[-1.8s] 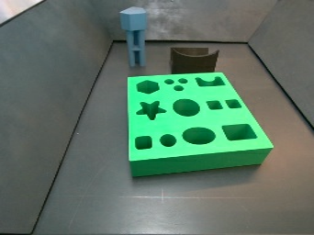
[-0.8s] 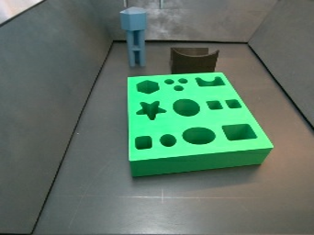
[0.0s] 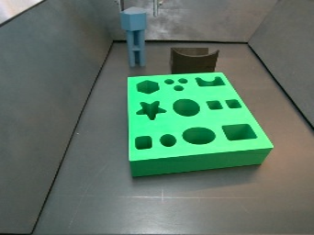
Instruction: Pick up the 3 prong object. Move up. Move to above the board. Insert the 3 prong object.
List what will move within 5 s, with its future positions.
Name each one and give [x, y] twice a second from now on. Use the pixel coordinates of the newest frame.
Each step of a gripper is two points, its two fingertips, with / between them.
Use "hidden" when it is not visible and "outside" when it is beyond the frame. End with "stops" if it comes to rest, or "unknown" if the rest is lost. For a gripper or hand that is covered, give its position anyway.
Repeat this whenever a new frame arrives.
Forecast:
blue three-prong peg: [134, 34] [134, 34] [133, 34] [131, 33] [132, 32] [131, 26] [129, 11] [125, 2] [122, 0] [119, 0] [130, 0]
gripper: [155, 16]/[125, 14] [150, 25]/[121, 23] [149, 27]/[121, 25] [140, 26]/[128, 25] [141, 27]/[128, 26] [141, 16]/[128, 15] [138, 1]/[125, 0] outside outside outside outside

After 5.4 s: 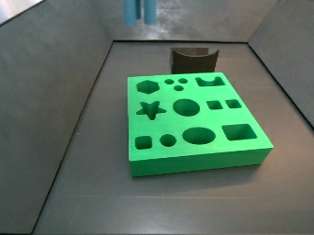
blue three-prong peg: [138, 0] [142, 0] [145, 0] [149, 0] [149, 0] [150, 0] [161, 9] [173, 18] [184, 27] [181, 40] [179, 47]
gripper: outside outside outside outside outside outside outside outside [191, 11]/[186, 5] [188, 26]/[182, 20] [187, 37]/[180, 30]

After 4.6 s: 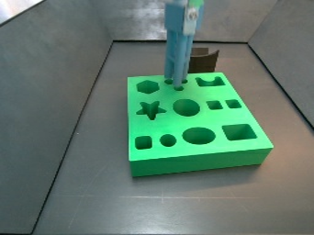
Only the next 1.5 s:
blue three-prong peg: [180, 42] [179, 48] [178, 54] [176, 60]
gripper: [187, 32]/[181, 25] [187, 37]/[180, 31] [186, 41]/[178, 35] [184, 50]/[176, 44]

